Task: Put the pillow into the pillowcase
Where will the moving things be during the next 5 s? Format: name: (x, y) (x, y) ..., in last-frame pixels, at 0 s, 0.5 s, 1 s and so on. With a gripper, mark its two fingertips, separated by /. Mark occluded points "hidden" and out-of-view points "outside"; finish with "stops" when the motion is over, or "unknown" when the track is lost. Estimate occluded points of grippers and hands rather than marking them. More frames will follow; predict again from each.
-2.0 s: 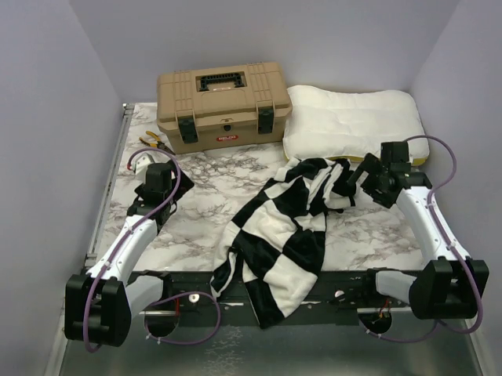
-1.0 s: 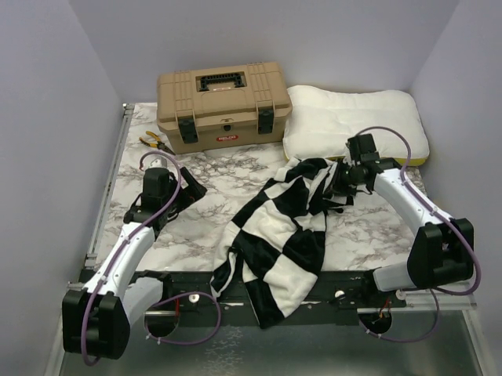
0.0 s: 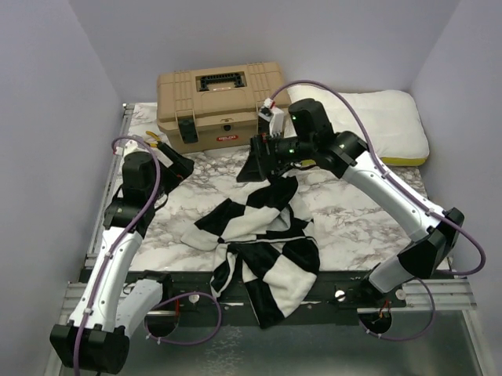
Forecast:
black-and-white checkered pillowcase: (263, 243) (263, 237) (263, 225) (262, 158) (250, 178) (246, 198) (248, 203) (258, 208) (260, 205) (260, 199) (234, 214)
robot's left gripper: (172, 177)/(193, 161) (216, 211)/(238, 203) (260, 216)/(262, 216) (229, 171)/(229, 171) (242, 199)/(245, 198) (211, 205)/(235, 203) (212, 179)/(240, 179) (242, 162)/(268, 165) (265, 171)/(265, 171) (212, 117)/(212, 117) (139, 134)/(139, 134)
robot's right gripper: (239, 178)/(255, 170) (297, 215)/(319, 224) (297, 228)/(297, 228) (282, 102)/(282, 102) (244, 131)/(260, 131) (270, 200)/(287, 207) (262, 229)/(262, 229) (298, 235)/(298, 235) (301, 228)/(301, 228) (306, 199)/(306, 199) (297, 206)/(312, 207)

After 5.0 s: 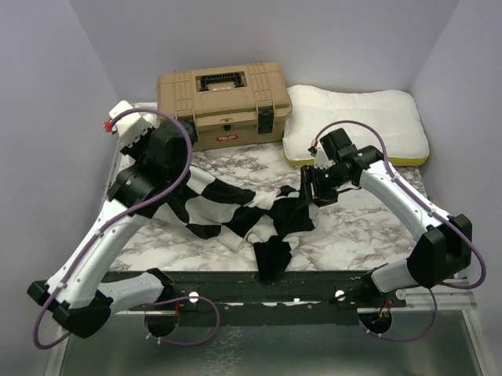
black-and-white checkered pillowcase: (234, 215) (209, 216) (206, 211) (206, 211) (206, 211) (206, 211) (206, 211) (206, 210) (204, 207) (204, 206) (208, 204)
robot's left gripper: (139, 134)/(139, 134) (161, 150)/(190, 141) (253, 203)/(280, 205) (248, 208)/(264, 210) (251, 205)/(254, 205) (243, 209)/(246, 209) (235, 203)/(235, 203) (234, 192)/(234, 192) (221, 184)/(221, 184) (211, 186)/(211, 186) (230, 152)/(230, 152)
robot's right gripper: (297, 206)/(312, 207) (293, 203)/(317, 204) (292, 209)/(314, 214) (293, 205)/(314, 211) (289, 201)/(308, 207) (298, 212)/(298, 212) (313, 192)/(318, 192) (284, 193)/(303, 191) (257, 222)/(268, 217) (282, 213)/(283, 212) (302, 188)/(319, 186)

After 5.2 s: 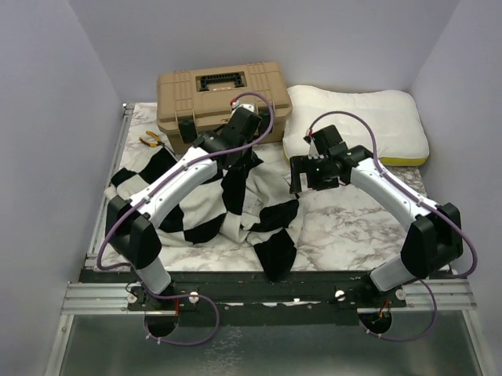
white pillow with yellow edge: (355, 125) (355, 125) (355, 125) (355, 125) (355, 125) (355, 125) (360, 151) (358, 172) (351, 176) stops
robot's left gripper: (243, 155)/(243, 155) (230, 152)/(230, 152) (210, 131)/(210, 131) (232, 139)/(232, 139) (217, 182)/(217, 182) (217, 186)/(217, 186) (216, 185)/(216, 185) (217, 185)/(217, 185) (220, 183)/(220, 183) (222, 184)/(222, 184) (222, 187)/(222, 187)
robot's right gripper: (291, 192)/(316, 189) (283, 211)/(283, 211) (284, 203)/(284, 203) (285, 198)/(303, 202) (304, 154)/(325, 164) (317, 145)/(325, 162) (331, 160)/(332, 161) (325, 202)/(326, 204) (310, 145)/(324, 159) (300, 124)/(318, 130) (286, 139)/(303, 140)

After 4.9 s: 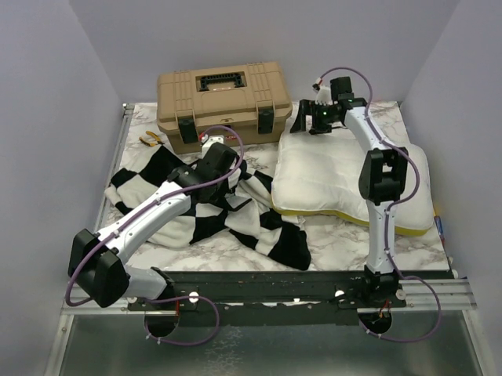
white pillow with yellow edge: (351, 179) (352, 179) (353, 182) (327, 160) (320, 157) (325, 157) (320, 182) (326, 179) (324, 188) (308, 211) (305, 217)
robot's left gripper: (222, 187)/(222, 187) (224, 180)/(224, 180) (231, 153)/(231, 153) (238, 136)/(238, 136) (236, 137)/(236, 137) (237, 137)/(237, 137) (244, 141)/(244, 141) (250, 139)/(250, 139) (252, 138)/(252, 138) (245, 150)/(245, 150) (248, 144)/(248, 144)
robot's right gripper: (290, 132)/(307, 133) (291, 148)/(291, 148) (315, 141)/(316, 141) (321, 92)/(321, 92) (329, 91)/(330, 91) (340, 88)/(341, 88) (306, 114)/(306, 114) (316, 106)/(316, 106) (290, 124)/(290, 124) (265, 169)/(265, 168) (259, 181)/(259, 181)

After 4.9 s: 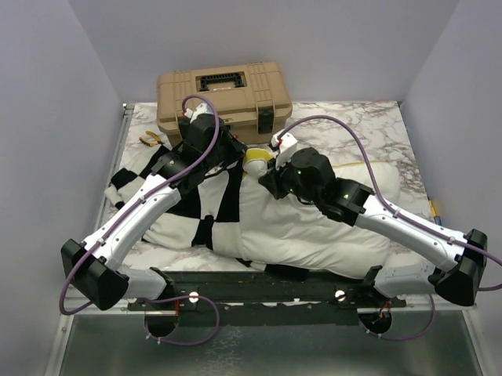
black-and-white checkered pillowcase: (201, 204) (201, 210) (211, 204) (209, 203) (208, 205) (210, 205) (217, 207) (224, 205) (227, 201) stops
white pillow with yellow edge: (306, 217) (302, 219) (308, 216) (313, 217) (315, 218) (315, 219) (314, 218) (312, 217) (313, 215) (315, 217) (320, 217)
robot's left gripper: (246, 146)/(246, 146) (265, 142)/(265, 142) (290, 150)/(290, 150) (287, 170)/(287, 170) (276, 175)/(276, 175) (287, 166)/(287, 166) (289, 159)/(289, 159) (318, 152)/(318, 152) (318, 170)/(318, 170) (294, 164)/(294, 164) (313, 154)/(322, 152)
robot's right gripper: (260, 179)/(261, 179) (262, 176)/(262, 176) (271, 164)/(272, 164) (277, 161)/(281, 162) (295, 172)/(314, 170) (281, 164)/(293, 163) (274, 172)/(274, 172) (272, 162)/(272, 162) (271, 160)/(272, 162) (301, 169)/(320, 172) (314, 175)/(335, 176)

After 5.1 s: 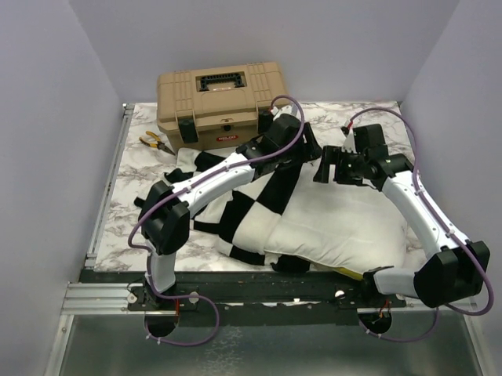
black-and-white checkered pillowcase: (229, 201) (231, 200) (229, 196) (226, 190) (225, 190) (223, 190) (219, 191) (214, 200) (210, 216) (208, 219) (208, 219)
white pillow with yellow edge: (322, 217) (323, 217) (325, 213) (318, 207) (315, 207) (313, 207) (298, 201) (282, 196) (273, 204) stops
robot's left gripper: (307, 157)/(323, 152) (258, 185)/(286, 184) (241, 237)/(269, 244) (241, 230)/(250, 231) (251, 228)/(251, 228) (256, 226)/(256, 226) (272, 216)/(272, 216) (304, 225)/(304, 225) (272, 205)/(302, 215) (228, 167)/(255, 165) (217, 161)/(237, 162)
robot's right gripper: (314, 179)/(336, 181) (299, 216)/(317, 218) (291, 205)/(292, 205) (289, 187)/(298, 189) (286, 215)/(302, 212) (268, 214)/(275, 209) (259, 193)/(259, 193) (248, 195)/(248, 195) (264, 194)/(275, 194) (267, 179)/(282, 180) (273, 176)/(288, 179)

